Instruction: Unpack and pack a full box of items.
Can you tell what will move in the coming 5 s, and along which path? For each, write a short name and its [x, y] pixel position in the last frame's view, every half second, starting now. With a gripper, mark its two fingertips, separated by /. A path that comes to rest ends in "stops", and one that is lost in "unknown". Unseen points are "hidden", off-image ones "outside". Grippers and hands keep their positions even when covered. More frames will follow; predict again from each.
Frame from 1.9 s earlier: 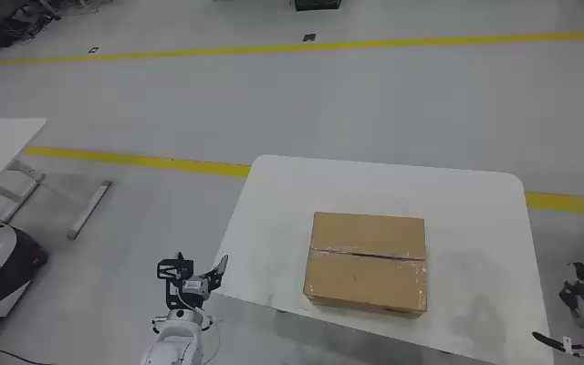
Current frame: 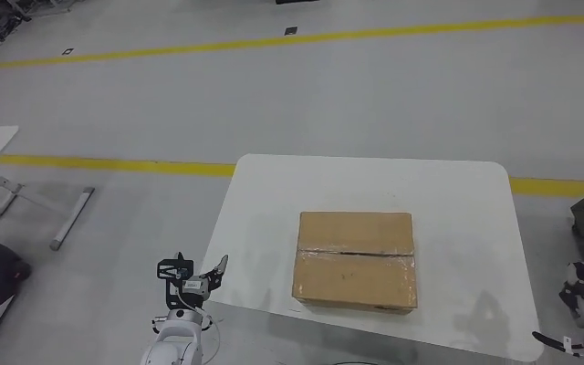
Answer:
brown cardboard box: [355, 262] [353, 255] [353, 255] [353, 255] [350, 255] [334, 255] [324, 255] stops
left gripper: [180, 253]/[226, 255] [180, 253]/[226, 255] [180, 253]/[226, 255] [180, 253]/[226, 255] [180, 253]/[226, 255] [180, 253]/[226, 255] [191, 251]/[238, 258] [221, 245]/[268, 265] [250, 240]/[297, 271] [280, 240]/[324, 275] [311, 239]/[350, 278]
right gripper: [572, 264]/[579, 265] [572, 264]/[579, 265] [501, 260]/[506, 259] [463, 261]/[468, 260] [428, 262]/[432, 261] [405, 265]/[409, 263] [405, 265]/[409, 263] [438, 261]/[442, 260] [471, 256]/[475, 256] stops

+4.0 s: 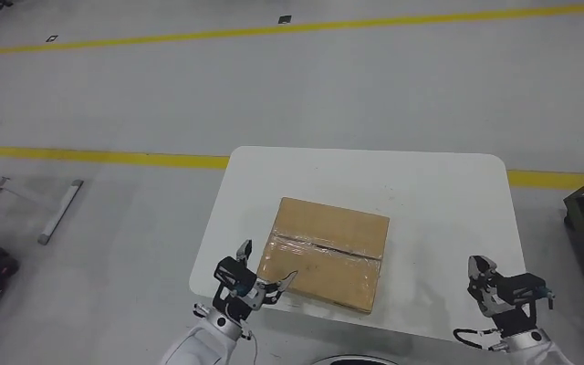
left gripper: [250, 240]/[297, 271] [280, 240]/[324, 275] [311, 239]/[350, 278] [341, 239]/[377, 282] [352, 234]/[377, 276] [354, 235]/[373, 276] [353, 235]/[369, 272] [351, 240]/[362, 262] [345, 245]/[352, 254] [322, 241]/[326, 247] [275, 230]/[280, 235]

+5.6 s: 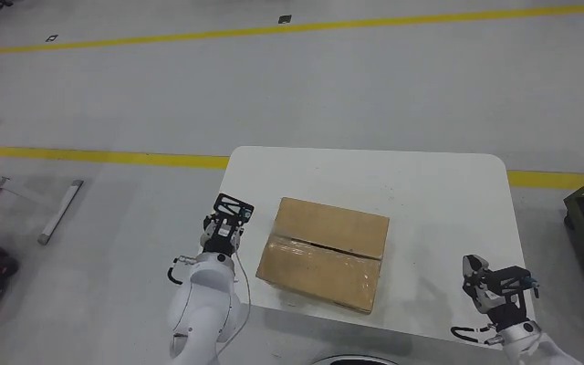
brown cardboard box: [324, 255] [324, 255] [324, 255] [324, 255] [324, 255] [324, 255] [324, 255] [324, 255] [332, 257] [360, 264] [378, 263]
left gripper: [219, 216]/[224, 220] [190, 207]/[196, 210] [170, 201]/[177, 204] [147, 186]/[186, 196] [197, 203]/[232, 225] [245, 226]/[265, 250] [257, 240]/[266, 254] [258, 243]/[266, 256] [270, 247]/[277, 261] [294, 255]/[300, 268] [308, 253]/[315, 269]

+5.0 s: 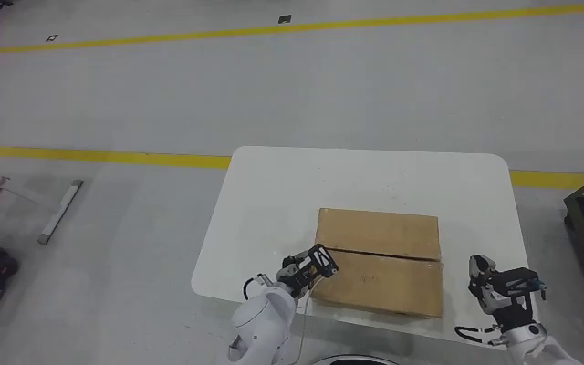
brown cardboard box: [378, 263] [378, 263] [378, 263] [378, 263] [378, 263] [378, 263] [376, 259] [376, 257] [379, 256] [379, 246] [379, 245]
left gripper: [308, 253]/[315, 269] [301, 232]/[319, 276] [337, 222]/[348, 270] [364, 216]/[370, 262] [366, 217]/[372, 259] [366, 215]/[371, 255] [366, 213]/[370, 250] [370, 214]/[372, 240] [372, 197]/[372, 221] [366, 152]/[368, 195] [366, 146]/[367, 190]
right gripper: [471, 256]/[475, 255] [480, 254]/[485, 252] [490, 258]/[495, 257] [491, 261]/[495, 260] [478, 256]/[482, 255] [475, 255]/[480, 253] [477, 258]/[482, 257] [479, 260]/[484, 258] [484, 256]/[488, 254] [488, 253]/[493, 252] [490, 249]/[495, 248]

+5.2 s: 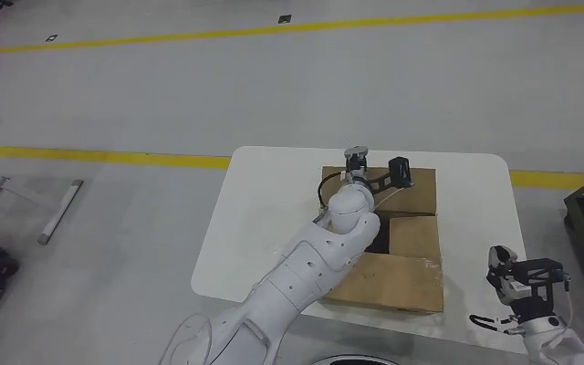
left gripper: [366, 148]/[368, 190] [361, 151]/[365, 196] [331, 161]/[342, 208] [311, 166]/[325, 213] [311, 166]/[325, 213] [311, 166]/[325, 213] [311, 166]/[325, 213] [311, 166]/[325, 213] [306, 171]/[321, 218] [299, 184]/[316, 231] [294, 196]/[313, 242]
right gripper: [491, 247]/[495, 246] [487, 243]/[492, 243] [473, 230]/[478, 229] [451, 210]/[456, 208] [433, 194]/[437, 191] [422, 185]/[427, 181] [440, 200]/[443, 197] [469, 235]/[473, 233] [470, 250]/[475, 247] [458, 260]/[467, 250] [444, 274]/[458, 253]

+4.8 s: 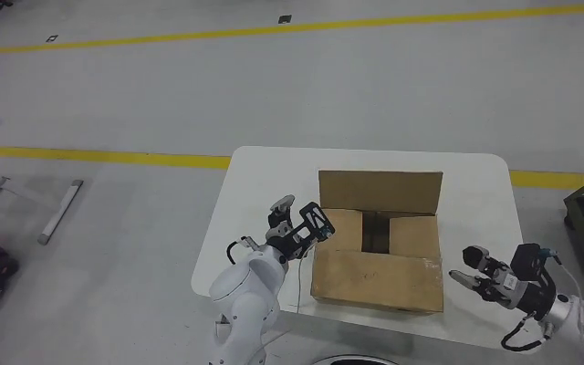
left gripper: [294, 196]/[313, 242] [294, 196]/[313, 242] [294, 196]/[313, 242] [294, 196]/[313, 242] [294, 196]/[313, 242] [299, 198]/[317, 244] [318, 205]/[331, 253] [329, 212]/[340, 261] [333, 220]/[342, 270] [337, 228]/[344, 278] [336, 230]/[341, 279]
right gripper: [449, 273]/[464, 254] [435, 277]/[447, 252] [427, 266]/[439, 244] [425, 269]/[434, 250] [424, 291]/[426, 258] [427, 315]/[425, 269] [424, 336]/[418, 280] [422, 337]/[416, 286] [420, 315]/[418, 287] [419, 293]/[420, 287] [409, 299]/[412, 300]

